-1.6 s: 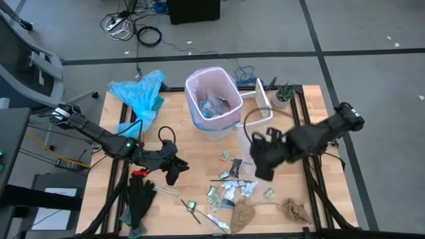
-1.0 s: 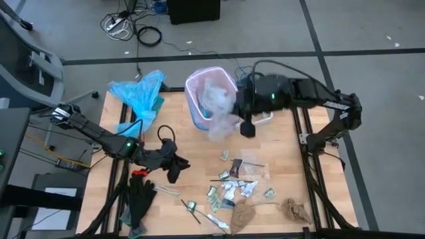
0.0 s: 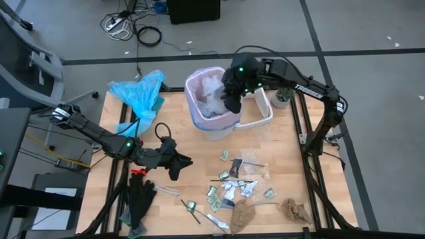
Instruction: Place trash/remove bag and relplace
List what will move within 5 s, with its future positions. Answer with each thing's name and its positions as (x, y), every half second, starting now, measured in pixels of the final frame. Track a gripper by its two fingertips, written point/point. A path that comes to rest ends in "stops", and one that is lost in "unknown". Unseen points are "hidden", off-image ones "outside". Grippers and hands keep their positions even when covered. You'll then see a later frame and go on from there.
narrow clear wrapper: (167, 191) (167, 191) (167, 191) (169, 190) (174, 189) (180, 187) (192, 171) (209, 127) (213, 95) stops
robot's left gripper: (191, 159)/(193, 163) (189, 162)/(190, 165) (183, 177)/(183, 183) (168, 186)/(165, 192) (166, 188)/(164, 193) (169, 193)/(169, 194) (188, 174)/(188, 174) (206, 130)/(206, 130) (202, 78)/(204, 79) (198, 88)/(202, 92) (201, 137)/(204, 142)
robot's right gripper: (221, 97)/(223, 92) (243, 97)/(245, 91) (261, 120)/(265, 114) (264, 157)/(268, 153) (259, 186)/(263, 183) (263, 184)/(267, 180) (274, 183)/(276, 178) (268, 180)/(269, 175) (260, 177)/(260, 173) (259, 176)/(259, 172) (258, 184)/(257, 179)

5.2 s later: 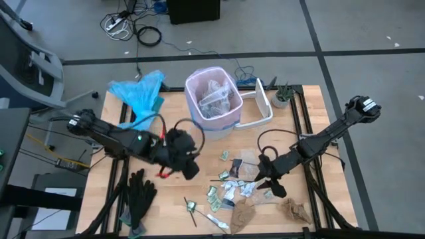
crumpled white paper: (248, 189) (247, 189) hidden hidden hidden (214, 75) (209, 83) (203, 94) stops
robot's left gripper: (197, 149)/(199, 154) (188, 168)/(191, 173) (178, 187)/(181, 193) (173, 199)/(174, 204) (174, 199)/(175, 202) (176, 199)/(176, 201) (176, 199)/(177, 202) (177, 202)/(178, 204) (181, 204)/(181, 213) (188, 207)/(185, 217) (193, 203)/(189, 212)
robot's right gripper: (257, 189)/(255, 183) (250, 198)/(245, 188) (249, 196)/(248, 195) (237, 175)/(237, 174) (215, 98)/(216, 97) (215, 77)/(217, 73) (218, 85)/(222, 78) (238, 132)/(241, 125) (259, 181)/(260, 171) (278, 213)/(281, 203) (280, 219)/(283, 210)

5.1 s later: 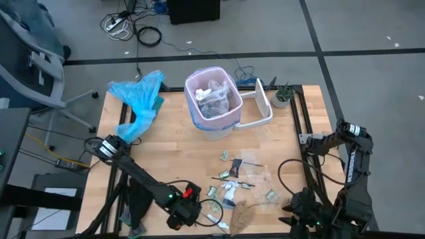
thin dark twig: (211, 222) (212, 222) (219, 215) (226, 203) (227, 152) (227, 92) (222, 74) (218, 81) stops
short black stick: (191, 212) hidden hidden (193, 199) stops
brown dried leaf: (242, 217) (242, 217) (243, 215) (245, 210) stops
robot's left gripper: (194, 204)/(189, 213) (190, 210)/(190, 211) (195, 200)/(194, 201) (200, 191)/(200, 191) (216, 170)/(216, 170) (218, 118)/(219, 119) (212, 97)/(213, 98) (209, 103)/(214, 105) (200, 97)/(206, 100) (201, 115)/(205, 120) (197, 153)/(199, 158)
robot's right gripper: (280, 219)/(283, 210) (278, 217)/(281, 208) (275, 213)/(277, 204) (276, 194)/(280, 185) (270, 195)/(273, 188) (260, 189)/(262, 184) (255, 189)/(255, 183) (255, 189)/(255, 184) (255, 189)/(255, 184) (253, 187)/(253, 182) (241, 181)/(241, 177)

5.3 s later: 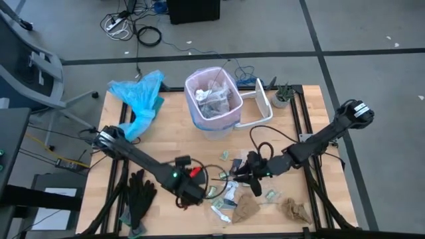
crumpled brown paper: (296, 211) (296, 211) hidden hidden hidden hidden (237, 113) (226, 104) (210, 94) (205, 102) (205, 102)
robot's left gripper: (192, 177)/(193, 181) (193, 194)/(193, 196) (190, 187)/(191, 189) (193, 185)/(193, 187) (195, 186)/(195, 188) (197, 185)/(198, 188) (201, 185)/(202, 186) stops
robot's right gripper: (234, 180)/(234, 175) (258, 181)/(260, 176) (285, 200)/(287, 194) (294, 216)/(296, 210) (292, 215)/(292, 214) (282, 182)/(282, 182) (243, 137)/(243, 137) (217, 96)/(217, 96) (208, 92)/(210, 88) (234, 89)/(237, 83) (277, 126)/(281, 122)

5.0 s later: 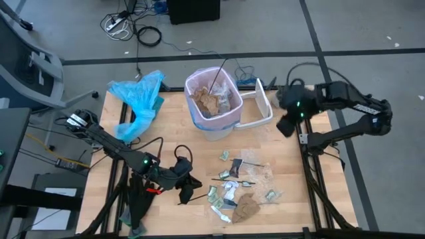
clear bubble wrap: (259, 181) (259, 181) (257, 179) (246, 168) (236, 156) (227, 138) (221, 102) (213, 100) (216, 103) stops
long black stick: (233, 181) (233, 181) (231, 181) (219, 179) (207, 177) (198, 176) stops
robot's right gripper: (277, 126)/(281, 122) (276, 160)/(280, 155) (269, 177)/(272, 172) (256, 184)/(256, 184) (243, 174)/(243, 174) (229, 131)/(229, 131) (223, 95)/(223, 95) (210, 87)/(210, 87) (211, 102)/(211, 102) (213, 105)/(214, 105) (221, 92)/(223, 86)

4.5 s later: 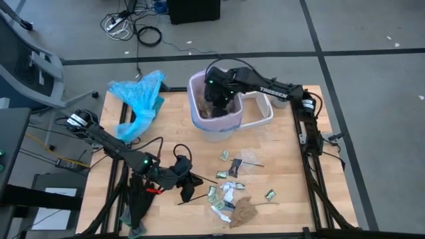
short black stick: (193, 199) (193, 199) (193, 199) (193, 199) (193, 199) (193, 199) (193, 199) (193, 199) (196, 190) (200, 179) (201, 177)
robot's left gripper: (202, 181)/(203, 183) (203, 181)/(203, 183) (203, 181)/(204, 183) (203, 183)/(204, 185) (199, 181)/(200, 186) (196, 182)/(195, 192) (197, 190)/(195, 199) (199, 187)/(197, 196) (202, 172)/(202, 180) (198, 173)/(199, 180) (197, 178)/(197, 179)
robot's right gripper: (213, 105)/(214, 105) (221, 92)/(223, 86) (232, 90)/(234, 83) (256, 104)/(259, 98) (276, 144)/(279, 138) (261, 191)/(264, 186) (255, 202)/(259, 198) (253, 201)/(258, 197) (258, 194)/(262, 190) (260, 191)/(263, 186) (259, 186)/(263, 181)

